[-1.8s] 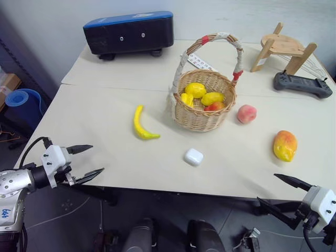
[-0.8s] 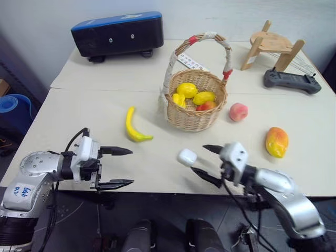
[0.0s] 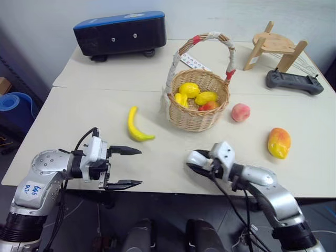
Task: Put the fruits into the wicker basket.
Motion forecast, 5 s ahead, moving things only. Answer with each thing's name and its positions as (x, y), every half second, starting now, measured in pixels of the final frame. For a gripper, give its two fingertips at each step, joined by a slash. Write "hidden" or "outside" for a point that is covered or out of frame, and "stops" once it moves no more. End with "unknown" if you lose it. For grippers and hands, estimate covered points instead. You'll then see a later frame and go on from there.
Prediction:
white earbud case: (197, 159) (333, 139) (320, 148) (313, 150) (315, 153) (311, 151) (312, 152) (313, 152) stops
yellow banana: (134, 128) (136, 128) (134, 128) (131, 129) (133, 129) (130, 129) (135, 124) (167, 105) (199, 87) (203, 88) (202, 96)
left gripper: (142, 152)/(142, 182) (155, 138)/(158, 167) (152, 134)/(156, 161) (98, 139)/(110, 157) (76, 134)/(92, 143) (133, 126)/(135, 129) (136, 128)/(139, 131) (165, 109)/(169, 110) (194, 90)/(199, 90) (178, 95)/(183, 101) (145, 109)/(150, 126)
right gripper: (192, 151)/(186, 164) (333, 133)/(323, 137) (325, 143)/(316, 144) (282, 145)/(269, 160) (236, 143)/(222, 171) (219, 138)/(206, 167) (220, 134)/(205, 161) (235, 133)/(215, 158) (249, 132)/(225, 154) (266, 139)/(240, 156) (290, 149)/(261, 162)

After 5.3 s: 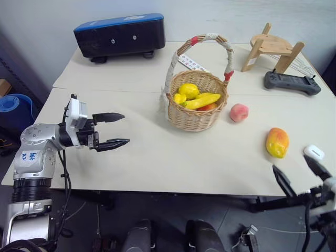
white earbud case: (314, 153) (309, 148) (309, 147) (307, 145) hidden hidden hidden hidden (311, 149) hidden hidden
yellow banana: (201, 101) (196, 100) (194, 99) (192, 99) (192, 99) (192, 98) (196, 98) (198, 98) (196, 98) stops
pink peach: (239, 113) (235, 111) (234, 110) (233, 108) (234, 107) (218, 101) (203, 101) (205, 101) (203, 101) stops
orange-yellow mango: (277, 143) hidden hidden (267, 140) (268, 139) (269, 138) (274, 140) (277, 141) (275, 140) (277, 142) (272, 136)
wicker basket: (196, 93) (191, 92) (190, 90) (188, 90) (188, 90) (189, 90) (193, 90) (195, 91) (193, 91) stops
left gripper: (125, 117)/(130, 140) (133, 116)/(140, 140) (140, 118)/(148, 141) (140, 115)/(148, 139) (134, 110)/(143, 133) (135, 110)/(144, 133) (138, 112)/(147, 135) (154, 119)/(160, 145) (160, 120)/(165, 147) stops
right gripper: (303, 155)/(273, 165) (267, 120)/(245, 129) (233, 101)/(220, 109) (233, 100)/(221, 110) (237, 100)/(222, 112) (227, 87)/(208, 102) (218, 79)/(198, 97) (304, 148)/(275, 160) (320, 161)/(290, 167) (291, 134)/(270, 137) (268, 126)/(254, 131)

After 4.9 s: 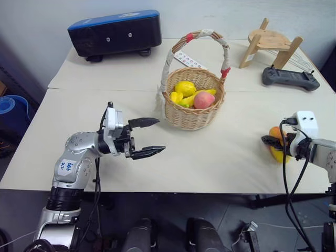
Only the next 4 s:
white earbud case: hidden (304, 144) (308, 146) hidden hidden hidden (310, 147) stops
yellow banana: (197, 98) (188, 97) (189, 97) (188, 95) (186, 97) (184, 101) (206, 104) (274, 99) (280, 104)
pink peach: (204, 101) (195, 99) (196, 99) (196, 98) (194, 99) (190, 103) (209, 106) (274, 102) (279, 105)
orange-yellow mango: (279, 144) (247, 103) (192, 80) (184, 82) (181, 85) (181, 87) (206, 91) (285, 87) (289, 94)
wicker basket: (194, 91) (185, 90) (186, 88) (184, 88) (182, 89) (180, 91) (204, 93) (274, 88) (278, 98)
left gripper: (160, 121)/(166, 147) (155, 114)/(163, 140) (140, 106)/(152, 129) (138, 106)/(150, 128) (137, 106)/(150, 128) (138, 104)/(151, 127) (141, 105)/(154, 127) (147, 107)/(158, 129) (150, 107)/(160, 129)
right gripper: (275, 134)/(261, 138) (243, 93)/(228, 101) (190, 72)/(176, 77) (211, 76)/(195, 87) (224, 70)/(208, 80) (213, 72)/(204, 77) (234, 76)/(229, 80) (314, 90)/(308, 94) (321, 99)/(313, 102)

